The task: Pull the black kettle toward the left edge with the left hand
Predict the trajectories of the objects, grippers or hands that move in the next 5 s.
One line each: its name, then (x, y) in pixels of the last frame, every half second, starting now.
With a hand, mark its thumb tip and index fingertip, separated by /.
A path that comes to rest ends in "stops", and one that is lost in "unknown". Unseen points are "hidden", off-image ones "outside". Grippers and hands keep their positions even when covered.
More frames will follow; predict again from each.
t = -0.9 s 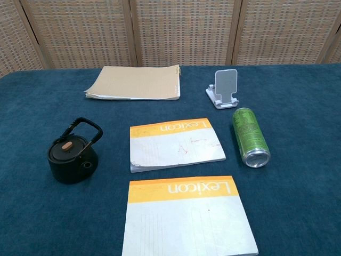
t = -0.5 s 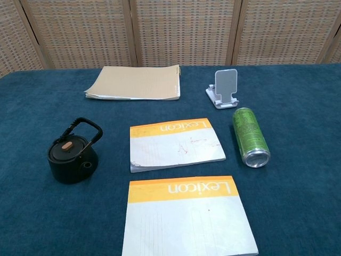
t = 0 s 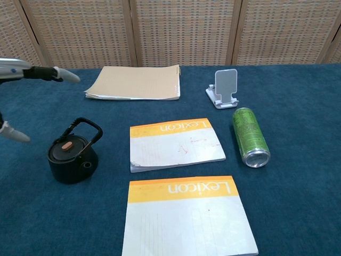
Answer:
black kettle: (74, 155) (74, 155) (67, 159) (63, 161) (60, 165) (58, 167) (58, 167) (58, 167) (59, 167) (61, 165) (57, 167)
left robot hand: (29, 140)/(79, 81) (69, 157)/(112, 113) (70, 163)/(107, 129) (42, 163)/(87, 127) (15, 172)/(62, 139) (0, 185)/(45, 157) (0, 196)/(42, 172) (0, 203)/(40, 180) (0, 208)/(43, 190) (0, 208)/(40, 192) (0, 208)/(12, 196)

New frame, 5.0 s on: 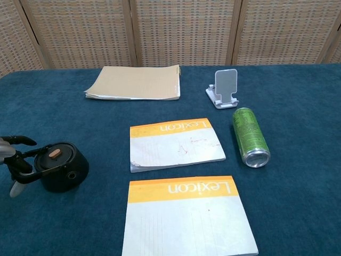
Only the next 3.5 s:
black kettle: (57, 167) (47, 171) (32, 179) (11, 180) (7, 177) (7, 169) (11, 151) (19, 132)
left robot hand: (0, 208)/(12, 196) (0, 204)/(3, 182) (5, 197)/(0, 169) (12, 167)/(0, 150) (4, 131)/(0, 141) (1, 121)/(0, 131) (12, 100)/(0, 110) (30, 83)/(10, 93)

